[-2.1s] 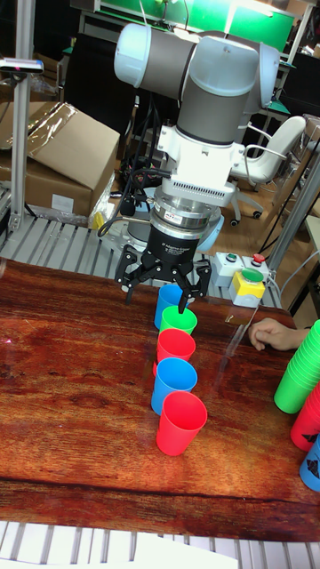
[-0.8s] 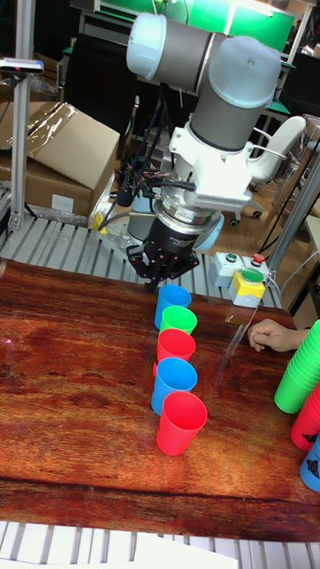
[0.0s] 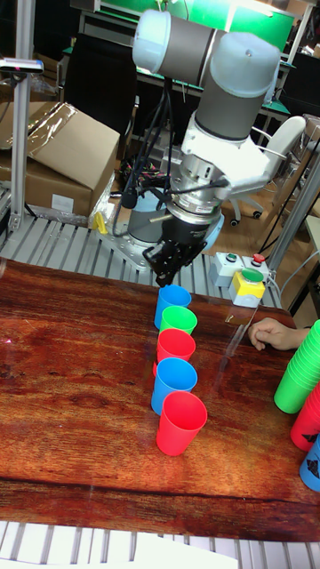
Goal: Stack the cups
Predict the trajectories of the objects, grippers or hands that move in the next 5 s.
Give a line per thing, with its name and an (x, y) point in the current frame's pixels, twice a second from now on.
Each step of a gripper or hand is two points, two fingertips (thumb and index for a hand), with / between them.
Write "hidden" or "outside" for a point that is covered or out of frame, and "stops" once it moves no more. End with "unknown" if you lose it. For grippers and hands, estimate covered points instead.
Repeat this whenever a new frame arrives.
black two-finger gripper: (162, 286)/(169, 283) (165, 292)/(173, 285) (170, 298)/(178, 289) (176, 307)/(183, 297) (179, 316)/(187, 305) (170, 305)/(178, 295) (156, 295)/(168, 285) (146, 287)/(162, 277) (150, 288)/(169, 279) (151, 288)/(169, 279) (146, 284)/(163, 276)

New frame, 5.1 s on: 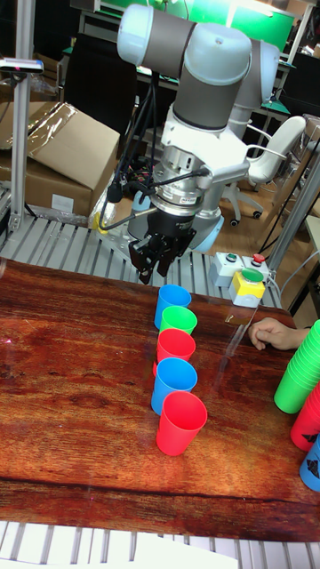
blue plastic cup: (171, 307) (171, 307) (171, 307) (171, 307) (173, 309) (173, 310) (173, 303) (178, 287) (188, 282) (197, 281) (199, 296)
green plastic cup: (176, 330) (176, 330) (176, 330) (176, 330) (176, 332) (178, 334) (182, 336) (185, 337) stops
red plastic cup: (174, 355) (174, 355) (174, 355) (174, 355) (174, 356) (176, 358) (184, 360) (188, 361) stops
black two-finger gripper: (145, 283)/(162, 276) (149, 287)/(166, 281) (154, 293)/(170, 287) (157, 299)/(173, 295) (160, 304)/(169, 300) (162, 306)/(166, 304) (163, 297)/(167, 295) (170, 281)/(173, 279) (179, 275)/(183, 273) (189, 275)/(193, 272) (191, 290)/(195, 287)

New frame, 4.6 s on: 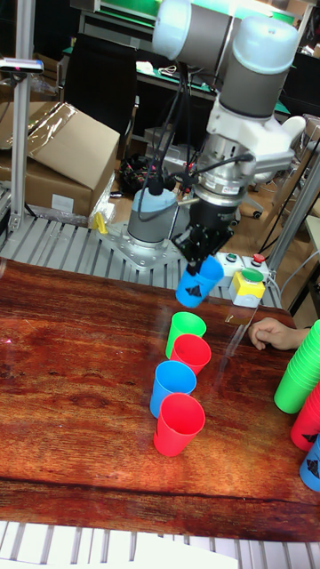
blue plastic cup: (199, 281) (199, 300) (198, 307) (197, 309) (194, 317) (191, 325) (188, 331) (188, 330) (189, 330) (191, 322) (196, 303)
green plastic cup: (185, 337) (185, 337) (185, 337) (185, 337) (185, 337) (185, 337) (185, 337) (185, 336) (186, 335) (188, 326) (194, 307)
black two-finger gripper: (191, 274)/(195, 272) (191, 293)/(195, 291) (191, 300)/(195, 297) (189, 302)/(193, 299) (182, 309)/(189, 306) (176, 317)/(186, 313) (172, 325)/(184, 320) (174, 328)/(184, 323) (175, 329)/(182, 325) (178, 322)/(183, 318) (184, 303)/(188, 299)
human hand: (257, 335)/(261, 348) (257, 335)/(261, 348) (257, 335)/(261, 348) (257, 335)/(261, 348) (257, 335)/(261, 348) (257, 335)/(261, 348) (257, 335)/(261, 348) (257, 335)/(261, 348) (257, 335)/(261, 348) (257, 335)/(261, 348) (257, 342)/(253, 348)

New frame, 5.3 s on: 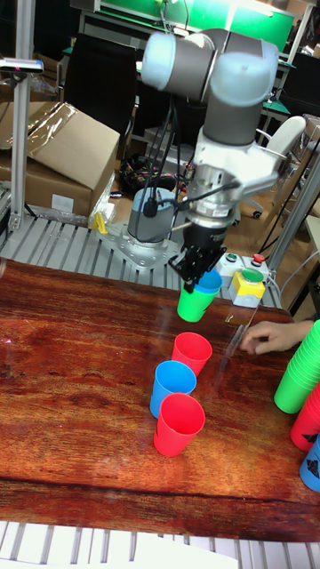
blue plastic cup: (200, 293) (200, 297) (195, 304) (186, 301) (170, 301) (164, 308) (163, 319) (160, 325) (157, 326) (154, 326) (154, 326)
green plastic cup: (198, 297) (198, 301) (194, 309) (183, 305) (168, 305) (162, 313) (161, 324) (158, 330) (155, 331) (152, 330) (152, 330)
red plastic cup: (190, 358) (174, 356) (153, 351) (148, 349) (148, 349) (148, 349) (148, 349) (148, 349) (148, 349) stops
blue plastic cup: (173, 389) (173, 389) (173, 389) (173, 389) (173, 389) (173, 389) (173, 389) (173, 389) (173, 389) (170, 370) (163, 321)
black two-finger gripper: (189, 291)/(193, 288) (189, 294)/(193, 291) (185, 303)/(190, 299) (176, 300)/(181, 296) (161, 299)/(166, 295) (155, 306)/(160, 302) (154, 317)/(159, 312) (152, 324)/(156, 319) (148, 326)/(153, 322) stops
human hand: (257, 352)/(242, 348) (194, 369)/(166, 348) (176, 365)/(161, 342) (221, 340)/(218, 337) (246, 348)/(246, 344) (257, 351)/(258, 347) (257, 351)/(257, 347) (255, 352)/(253, 347) (238, 361)/(224, 354) (201, 362)/(185, 351) (184, 318)/(178, 313)

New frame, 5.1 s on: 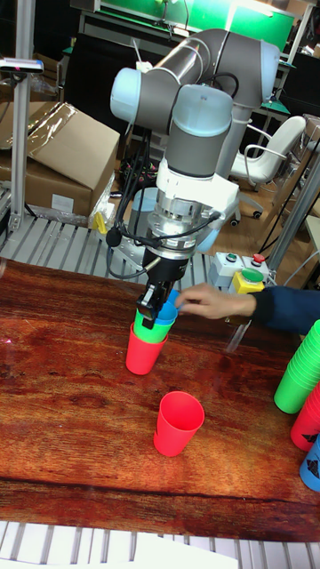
blue plastic cup: (154, 326) (150, 336) (148, 341) (148, 342) (148, 342) (148, 342) (148, 342) (149, 340) (151, 334) (156, 318) (161, 295)
green plastic cup: (152, 330) (149, 339) (147, 344) (147, 344) (147, 344) (147, 344) (147, 344) (148, 343) (150, 338) (154, 321) (159, 298)
red plastic cup: (146, 347) (146, 347) (146, 347) (146, 347) (146, 347) (146, 347) (146, 347) (146, 347) (148, 342) (152, 326) (157, 303)
blue plastic cup: (162, 312) (156, 317) (154, 319) stops
black two-finger gripper: (147, 328)/(151, 323) (146, 329)/(158, 315) (143, 331)/(162, 309) (142, 337)/(161, 313) (142, 343)/(158, 322) (142, 348)/(157, 329) (142, 352)/(155, 333) (143, 352)/(153, 338) (144, 347)/(150, 339) (147, 330)/(151, 324) (151, 306)/(156, 300)
human hand: (180, 309)/(177, 305) (205, 315)/(201, 312) (236, 334)/(235, 331) (250, 346)/(251, 341) stops

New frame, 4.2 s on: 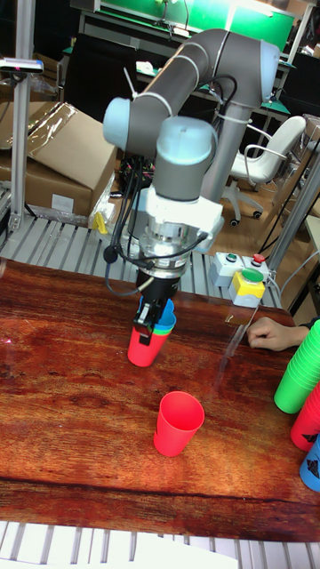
blue plastic cup: (153, 331) (158, 309) (163, 286) (167, 276) (166, 284) (158, 302) (155, 307) (154, 309) (157, 308) (162, 307) (162, 300)
green plastic cup: (151, 335) (156, 312) (161, 289) (165, 279) (164, 288) (157, 305) (154, 310) (153, 312) (156, 311) (161, 310) (161, 303)
red plastic cup: (149, 340) (154, 317) (159, 294) (162, 284) (162, 292) (156, 308) (153, 313) (152, 315) (155, 314) (159, 313) (159, 306)
blue plastic cup: (154, 319) (154, 319) (154, 319) (154, 319) (154, 319) (153, 319) (151, 319) (150, 319) (153, 318) (157, 317) (156, 310)
red plastic cup: (178, 424) (178, 424) (178, 424) (178, 424) (178, 424) (178, 424) (178, 424) (178, 424) (160, 401) (129, 365) (117, 350)
black two-finger gripper: (145, 344)/(149, 338) (149, 320)/(153, 314) (153, 296)/(157, 291) (156, 285)/(161, 280) (156, 293)/(161, 287) (154, 303)/(163, 291) (151, 309)/(162, 297) (151, 316)/(162, 302) (153, 317)/(162, 305) (155, 316)/(161, 308) (154, 308)/(158, 303)
human hand: (250, 344)/(251, 340) (250, 344)/(251, 340) (250, 344)/(251, 340) (250, 344)/(251, 340) (250, 344)/(251, 340) (251, 346)/(250, 342) (251, 349)/(248, 346) (239, 369)/(226, 361) (204, 373)/(187, 361) (160, 357)/(144, 345) (162, 365)/(147, 352)

